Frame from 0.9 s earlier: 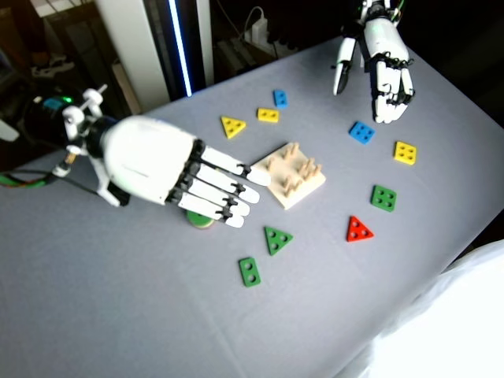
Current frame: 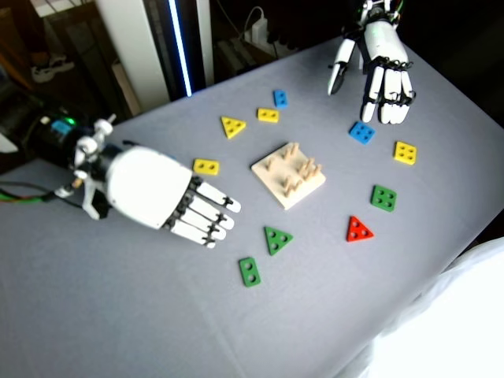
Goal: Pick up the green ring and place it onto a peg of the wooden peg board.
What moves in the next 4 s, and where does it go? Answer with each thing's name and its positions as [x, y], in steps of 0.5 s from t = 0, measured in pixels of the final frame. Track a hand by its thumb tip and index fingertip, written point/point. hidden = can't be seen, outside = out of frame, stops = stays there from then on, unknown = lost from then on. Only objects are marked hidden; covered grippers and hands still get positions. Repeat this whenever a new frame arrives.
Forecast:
left robot hand: [187, 197]/[239, 209] [187, 207]/[234, 221] [191, 212]/[218, 224] [227, 181]/[250, 184] [261, 154]/[280, 150] [269, 155]/[289, 153] [270, 158]/[291, 156] [271, 149]/[303, 145] [258, 130]/[312, 124]
right robot hand: [330, 94]/[365, 121] [326, 93]/[361, 120] [326, 94]/[359, 121] [325, 93]/[359, 121] [326, 93]/[360, 121] [326, 93]/[359, 121] [327, 94]/[360, 122] [328, 94]/[361, 122] [339, 89]/[378, 111]

